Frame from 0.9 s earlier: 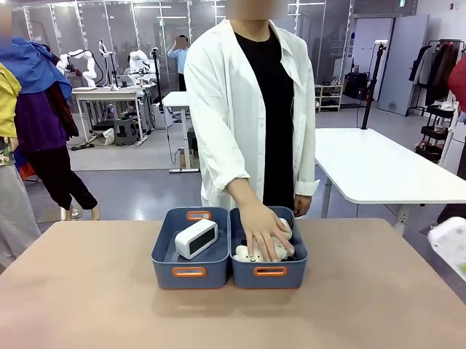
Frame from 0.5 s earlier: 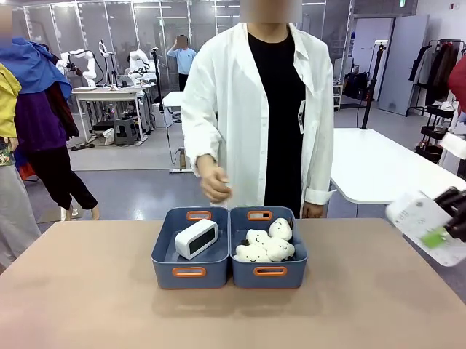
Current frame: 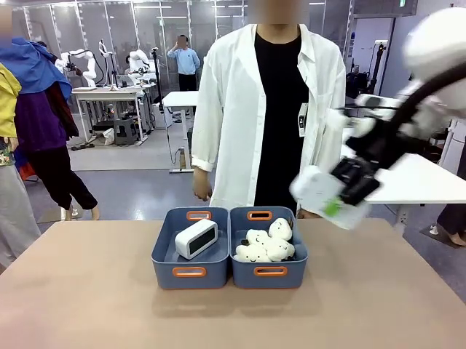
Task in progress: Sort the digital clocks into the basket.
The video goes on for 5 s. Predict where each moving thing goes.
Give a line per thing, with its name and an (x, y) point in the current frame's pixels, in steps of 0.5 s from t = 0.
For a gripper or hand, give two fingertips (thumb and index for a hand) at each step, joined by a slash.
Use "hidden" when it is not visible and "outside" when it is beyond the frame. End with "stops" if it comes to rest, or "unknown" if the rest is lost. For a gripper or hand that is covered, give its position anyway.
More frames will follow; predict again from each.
white digital clock: (330, 198) (232, 194) (199, 218) (195, 241) (198, 253) (197, 256) stops
human hand on the left: (210, 196)/(206, 201) (204, 203)/(201, 209) outside (178, 206)/(173, 212) (180, 204)/(176, 212) (182, 204)/(179, 212) (184, 205)/(181, 213) (186, 205)/(182, 214) (188, 206)/(184, 215) stops
human hand on the right: (299, 219)/(304, 225) (306, 220)/(310, 227) (297, 220)/(301, 226) (274, 219)/(279, 226) outside outside outside outside outside outside outside
robot's right gripper: (319, 203)/(325, 213) (228, 199)/(230, 208) (198, 220)/(203, 230) (194, 242)/(200, 252) (197, 241)/(207, 256) (199, 234)/(209, 251) (199, 236)/(209, 252) (198, 235)/(209, 252) (203, 215)/(212, 232) (235, 185)/(239, 195) (323, 203)/(328, 190)

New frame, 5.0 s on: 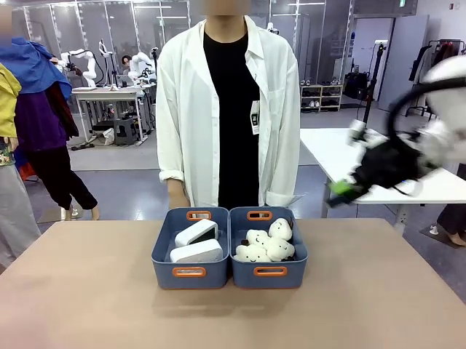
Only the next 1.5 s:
robot's right gripper: (323, 203)/(328, 190) (413, 237)/(417, 205) stops

